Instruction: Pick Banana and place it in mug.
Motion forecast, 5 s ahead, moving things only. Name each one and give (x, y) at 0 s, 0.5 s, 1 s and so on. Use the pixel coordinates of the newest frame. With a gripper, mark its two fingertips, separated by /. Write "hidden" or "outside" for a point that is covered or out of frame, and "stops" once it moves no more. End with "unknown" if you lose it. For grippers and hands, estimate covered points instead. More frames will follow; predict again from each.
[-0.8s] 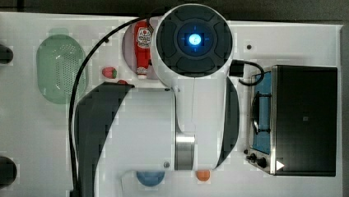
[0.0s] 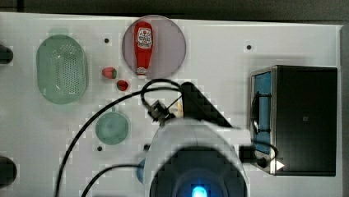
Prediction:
yellow peeled banana: (178, 115) (178, 115) (178, 115) (178, 115) (178, 115) hidden hidden (183, 122) hidden (99, 149) (90, 138)
gripper: (193, 146)/(165, 115) (194, 141)/(176, 120) (195, 135)/(173, 122) (199, 117)/(177, 111) (195, 124)/(175, 119) (187, 115)/(176, 112) (188, 123)/(179, 121) (194, 124)/(182, 121) (181, 123)/(168, 119) (113, 144)/(100, 140) (87, 142)/(75, 137)

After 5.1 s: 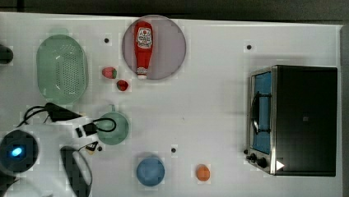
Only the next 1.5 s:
yellow peeled banana: (87, 134) (106, 131) (113, 129) hidden
gripper: (88, 137)/(77, 132) (113, 145)/(97, 136) (112, 138)/(90, 124) (126, 128)/(99, 106)

